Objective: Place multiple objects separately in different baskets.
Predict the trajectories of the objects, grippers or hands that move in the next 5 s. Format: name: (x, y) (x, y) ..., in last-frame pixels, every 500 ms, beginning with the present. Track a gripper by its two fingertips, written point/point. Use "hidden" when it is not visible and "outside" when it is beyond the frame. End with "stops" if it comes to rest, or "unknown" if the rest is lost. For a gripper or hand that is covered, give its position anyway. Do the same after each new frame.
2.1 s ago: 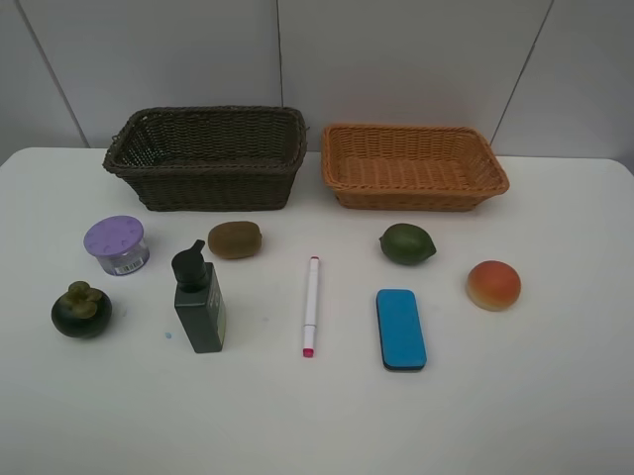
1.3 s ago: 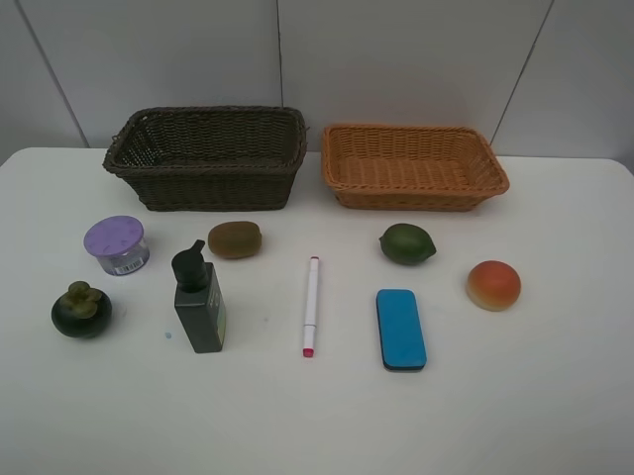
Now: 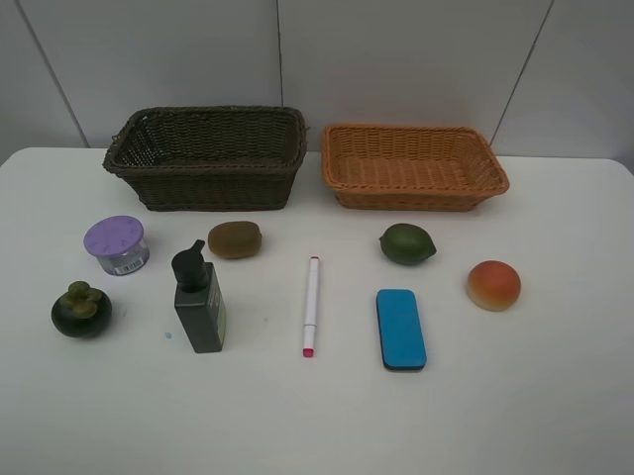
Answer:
orange-red peach: (493, 285) (493, 285) (493, 285) (493, 285) (493, 285) (493, 285) (490, 285) (490, 231) (490, 159) (466, 133) (460, 159)
black robot gripper: outside (588, 283)/(632, 281) (527, 271)/(583, 269) (479, 268)/(543, 267) (468, 284)/(531, 285) (464, 292)/(526, 293) (470, 293)/(518, 294) (473, 238)/(516, 240) (474, 166)/(516, 169) (451, 139)/(489, 141) (442, 164)/(478, 163)

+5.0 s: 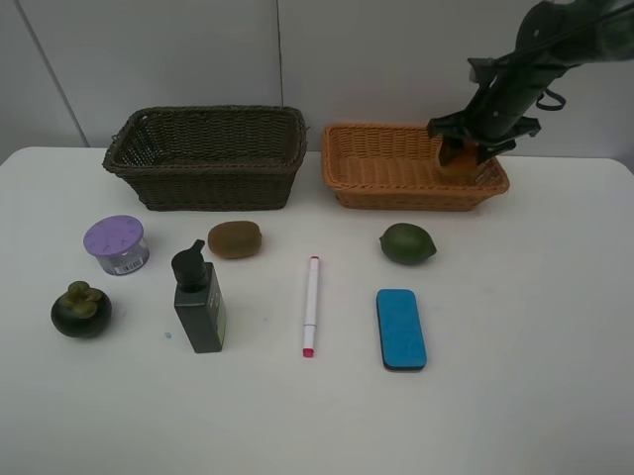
orange-red peach: (460, 159) (459, 160) (455, 172) (455, 172) (455, 172) hidden hidden hidden hidden hidden hidden
green lime: (407, 243) (407, 243) (407, 243) (407, 243) (407, 243) (407, 243) (407, 243) (407, 244) (407, 244) (409, 226) (411, 196)
black robot gripper: (442, 164)/(478, 163) (441, 164)/(479, 162) (435, 163)/(486, 161) (444, 141)/(500, 137) (418, 178)/(462, 159) (411, 235)/(437, 209) (410, 261)/(432, 236) (407, 269)/(427, 244) (406, 269)/(424, 246) (407, 251)/(424, 228) (408, 220)/(426, 197)

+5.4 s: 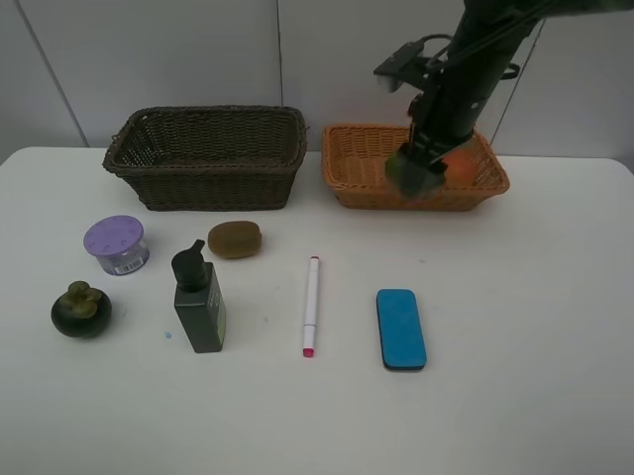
green lime: (413, 172) (418, 116) (417, 127) (403, 157) (383, 163) (365, 164) (351, 157) stops
black robot gripper: (409, 196)/(427, 172) (401, 128)/(435, 122) (395, 134)/(435, 136) (391, 160)/(434, 161) (388, 158)/(437, 161) (390, 156)/(446, 159) (400, 152)/(465, 157) (386, 234)/(461, 242) (372, 295)/(445, 305) (365, 320)/(437, 326) (362, 334)/(433, 338)

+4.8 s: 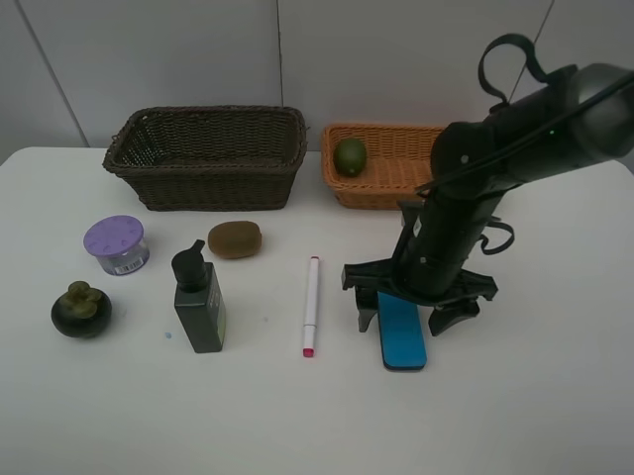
blue board eraser: (400, 330) (400, 330) (400, 330) (399, 330) (405, 324) (383, 171) (324, 109) (250, 82) (241, 105) (236, 130) (231, 150)
black robot gripper: (362, 332)/(434, 335) (362, 338)/(432, 341) (362, 341)/(431, 344) (375, 342)/(421, 343) (380, 337)/(428, 338) (358, 185)/(407, 185) (303, 126)/(347, 123) (236, 103)/(271, 98) (227, 118)/(262, 114) (222, 135)/(255, 132) (216, 149)/(251, 146)

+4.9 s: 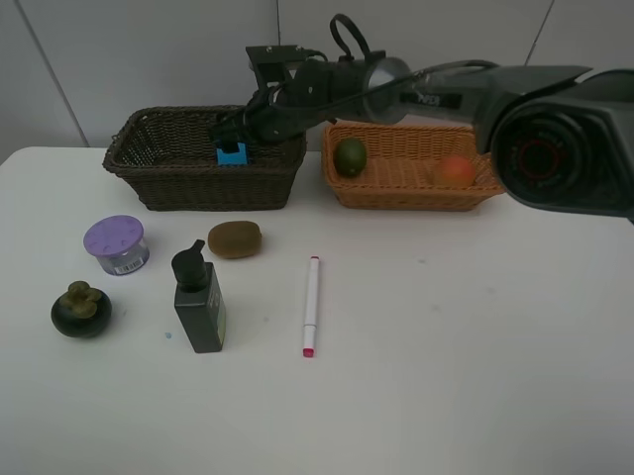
black robot gripper: (217, 149)/(250, 146) (219, 131)/(266, 128) (246, 111)/(309, 113) (271, 155)/(341, 161) (267, 234)/(337, 230) (278, 275)/(349, 269) (263, 278)/(332, 285) (272, 298)/(338, 303) (279, 306)/(344, 308) (284, 311)/(348, 311) (283, 317)/(347, 316)

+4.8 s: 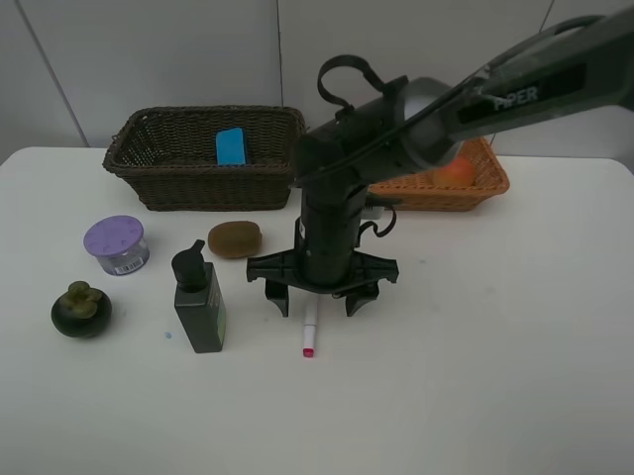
white marker with red ends: (311, 306) (311, 306) (311, 306) (311, 306) (311, 300) (308, 270) (292, 154) (263, 54) (235, 71) (229, 125) hidden
black robot gripper: (285, 317)/(349, 316) (281, 318)/(345, 317) (280, 321)/(341, 320) (288, 326)/(339, 325) (296, 321)/(329, 320) (301, 293)/(320, 292) (290, 181)/(309, 178) (269, 88)/(285, 83) (243, 104)/(258, 100) (230, 157)/(248, 152) (222, 164)/(256, 156)

